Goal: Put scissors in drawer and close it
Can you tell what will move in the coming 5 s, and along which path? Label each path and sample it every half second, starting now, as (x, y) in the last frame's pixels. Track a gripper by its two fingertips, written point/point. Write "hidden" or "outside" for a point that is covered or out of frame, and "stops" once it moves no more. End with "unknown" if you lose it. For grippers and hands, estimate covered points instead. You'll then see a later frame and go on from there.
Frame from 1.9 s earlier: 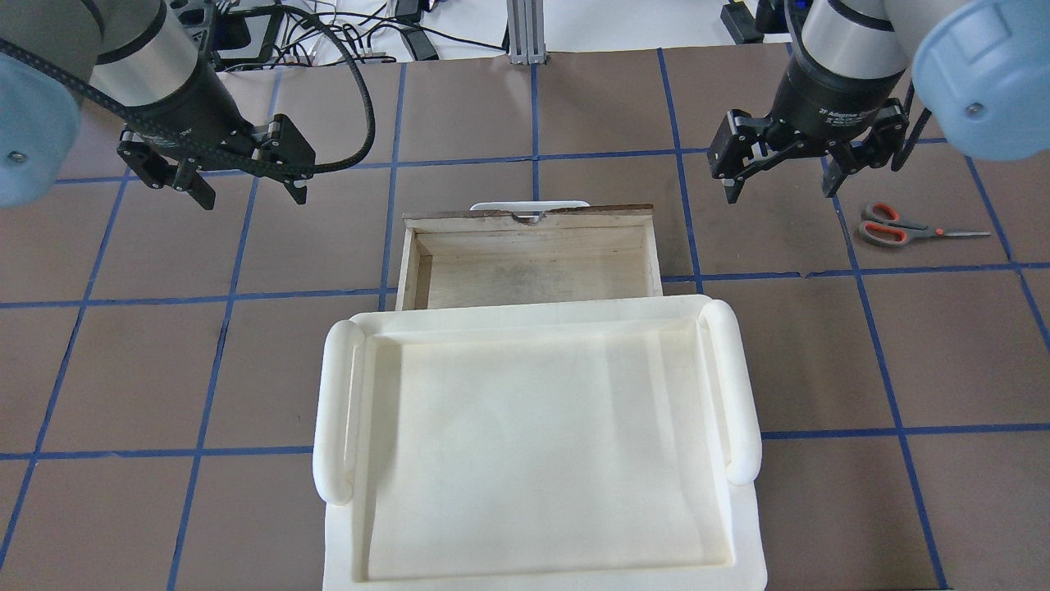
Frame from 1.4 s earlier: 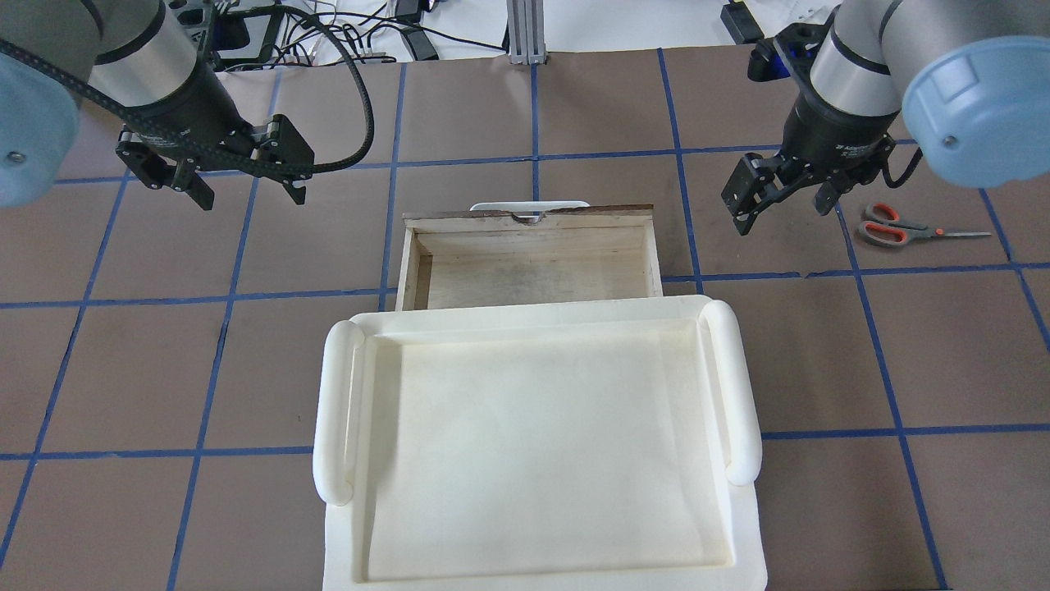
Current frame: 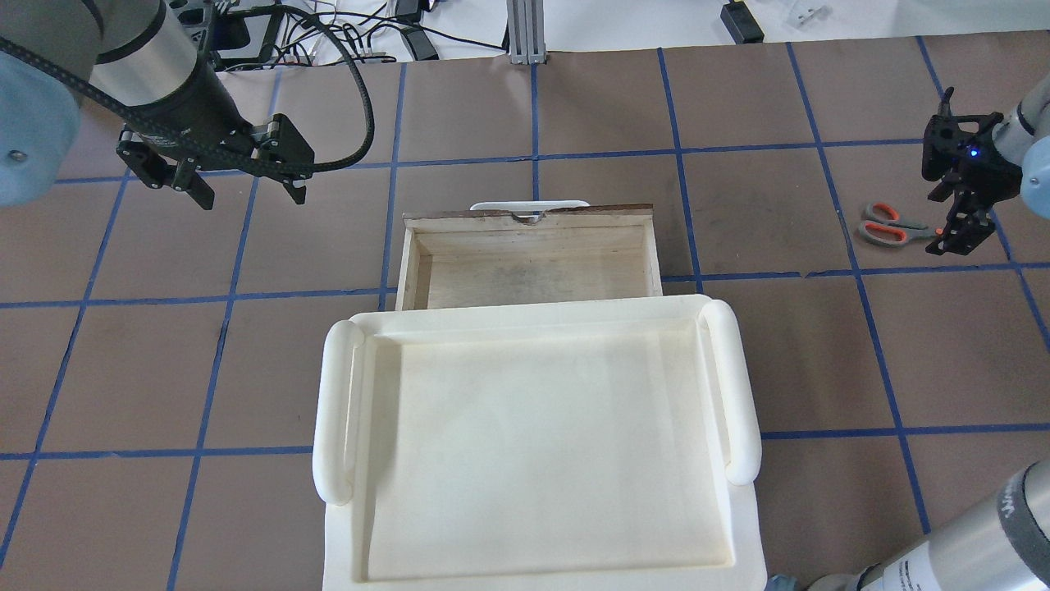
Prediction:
orange-handled scissors: (915, 228) (915, 228) (915, 228) (915, 228) (918, 225) (931, 207) (920, 186) (827, 170) (700, 178) (574, 214) (524, 248)
right gripper: (935, 251)/(938, 200) (935, 245)/(933, 198) (928, 250)/(923, 206) (924, 251)/(920, 215) (935, 240)/(931, 222) (952, 222)/(947, 205) (945, 203)/(941, 186) (852, 184)/(848, 165) (725, 193)/(721, 172) (588, 231)/(586, 209) (530, 265)/(529, 243)

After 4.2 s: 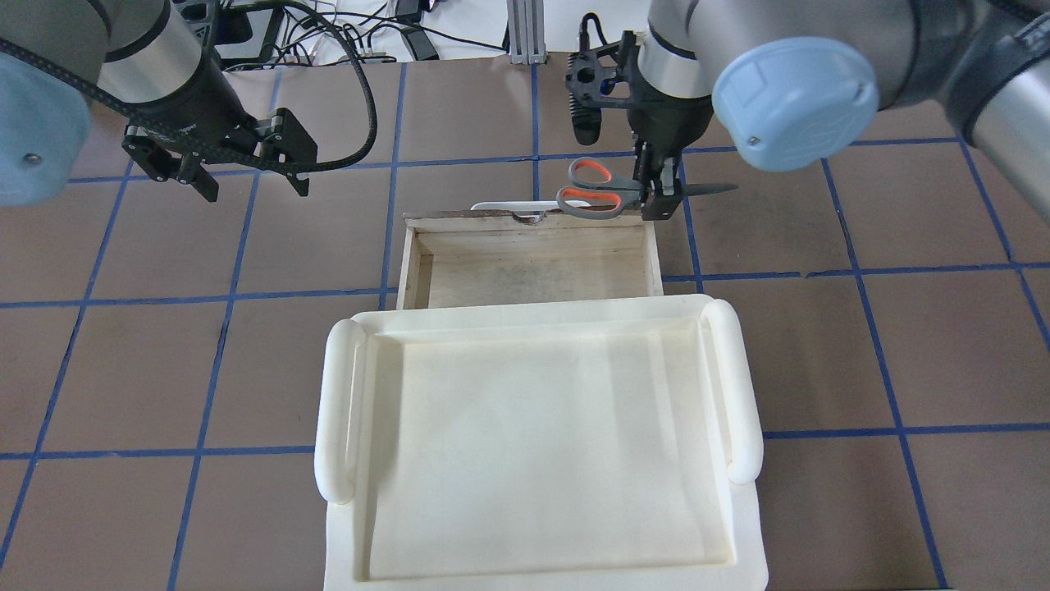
orange-handled scissors: (633, 189) (533, 235) (517, 261) (521, 278) (522, 287) (523, 293) stops
left gripper: (213, 200)/(305, 195) (215, 202)/(305, 197) (215, 209)/(307, 204) (215, 209)/(307, 204) (215, 209)/(307, 204) (215, 209)/(307, 204) (211, 207)/(303, 203) (207, 204)/(299, 199) (208, 190)/(299, 186) (250, 165)/(338, 162) (335, 155)/(415, 153)
right gripper: (656, 207)/(653, 184) (541, 251)/(539, 230) (522, 277)/(520, 256) (526, 291)/(524, 271) (526, 294)/(524, 270) (525, 293)/(524, 263) (547, 264)/(546, 230) (626, 213)/(638, 182) (700, 192)/(733, 162) (729, 188)/(782, 168) (731, 188)/(796, 182)

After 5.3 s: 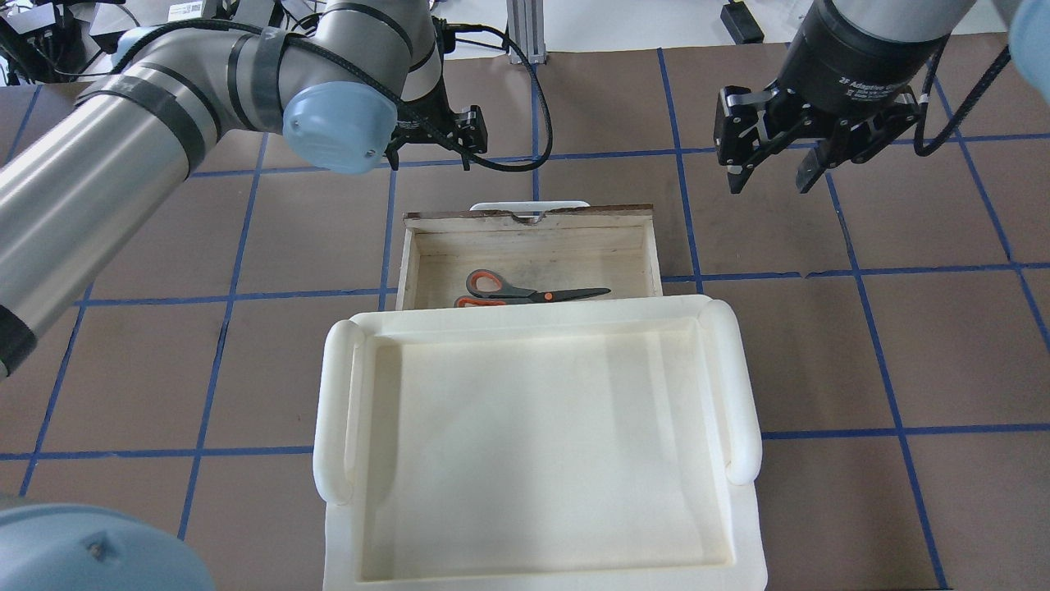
orange-handled scissors: (523, 295) (523, 295) (523, 295) (523, 295) (523, 296) (522, 299) (522, 302) (522, 305) (522, 305) (521, 311) (520, 319)
wooden drawer with white handle: (530, 274) (530, 274) (530, 274) (530, 274) (530, 275) (529, 278) (528, 281) (528, 283) (528, 284) (528, 290) (528, 298)
left gripper: (395, 171)/(468, 169) (431, 187)/(498, 185) (451, 202)/(517, 199) (453, 207)/(520, 203) (453, 212)/(523, 207) (450, 214)/(521, 208) (449, 217)/(519, 210) (450, 216)/(519, 207) (454, 219)/(524, 209) (453, 227)/(524, 217) (451, 235)/(522, 225)
right gripper: (735, 192)/(804, 190) (733, 188)/(802, 188) (733, 184)/(801, 184) (733, 181)/(802, 181) (733, 178)/(802, 178) (732, 166)/(801, 166) (733, 156)/(803, 156) (730, 138)/(824, 136) (731, 132)/(837, 128) (742, 137)/(826, 134) (756, 142)/(810, 140)

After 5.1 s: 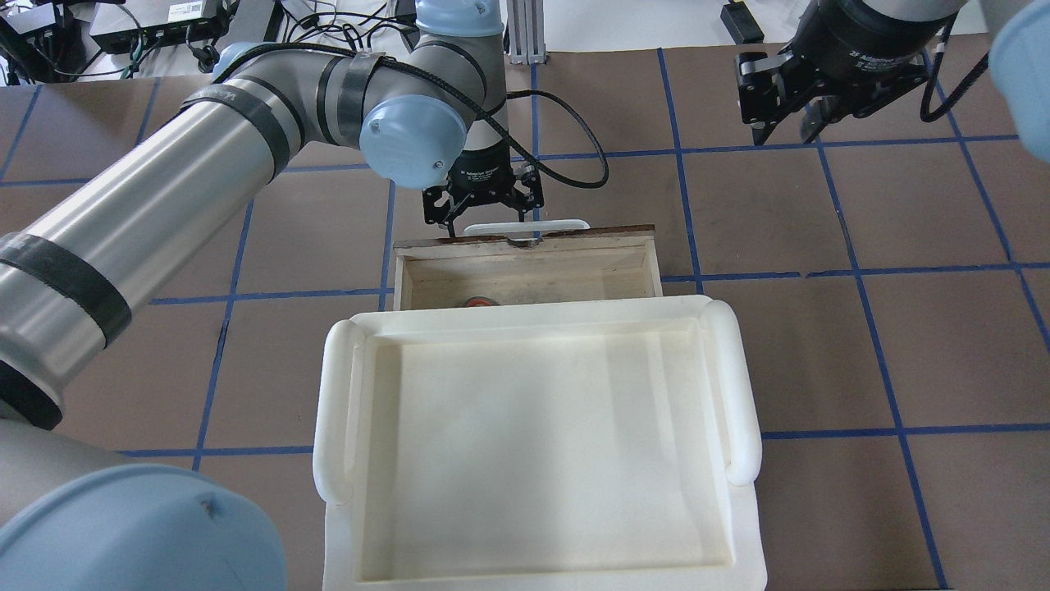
wooden drawer with white handle: (528, 299) (528, 307) (528, 316) (528, 322) (528, 322) (528, 325) (528, 334) (529, 345) (530, 361) hidden hidden
left gripper: (451, 236)/(522, 227) (451, 244)/(522, 233) (450, 252)/(522, 240) (450, 257)/(521, 244) (450, 254)/(521, 242) (452, 261)/(524, 249) (451, 271)/(525, 260) (450, 281)/(526, 270) (448, 296)/(525, 285) (445, 306)/(523, 296) (443, 311)/(522, 303)
right gripper: (758, 143)/(807, 141) (749, 142)/(819, 140) (740, 142)/(831, 139) (733, 142)/(840, 138) (733, 143)/(840, 139) (730, 148)/(835, 144) (725, 152)/(829, 148) stops

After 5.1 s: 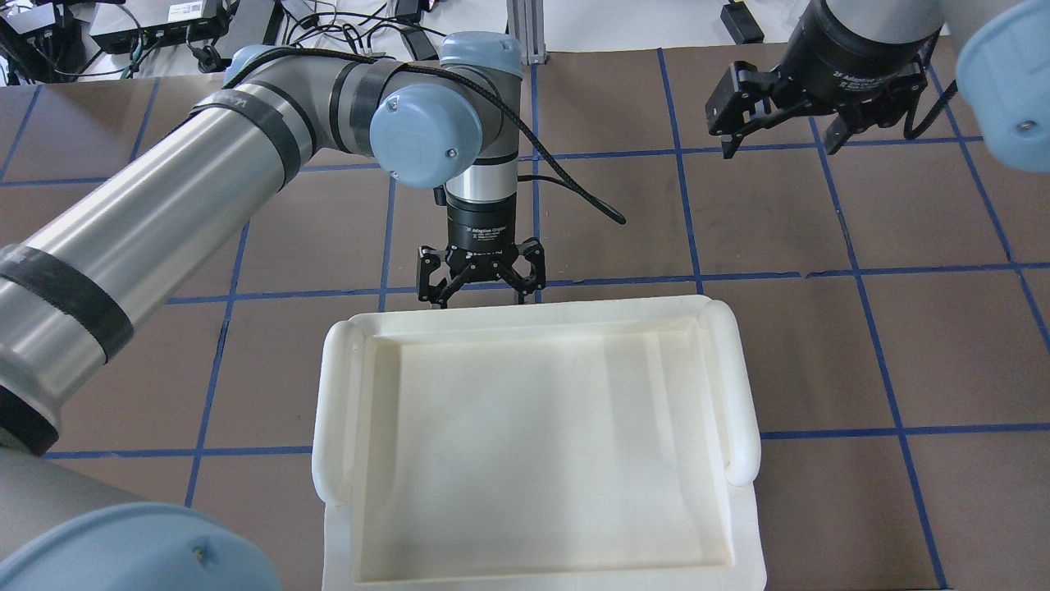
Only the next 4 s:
left gripper: (443, 312)/(522, 304) (443, 313)/(523, 305) (438, 295)/(517, 284) (431, 265)/(507, 250) (404, 211)/(480, 194) (318, 142)/(399, 131) (254, 126)/(339, 120) (231, 150)/(318, 146) (208, 175)/(297, 173)

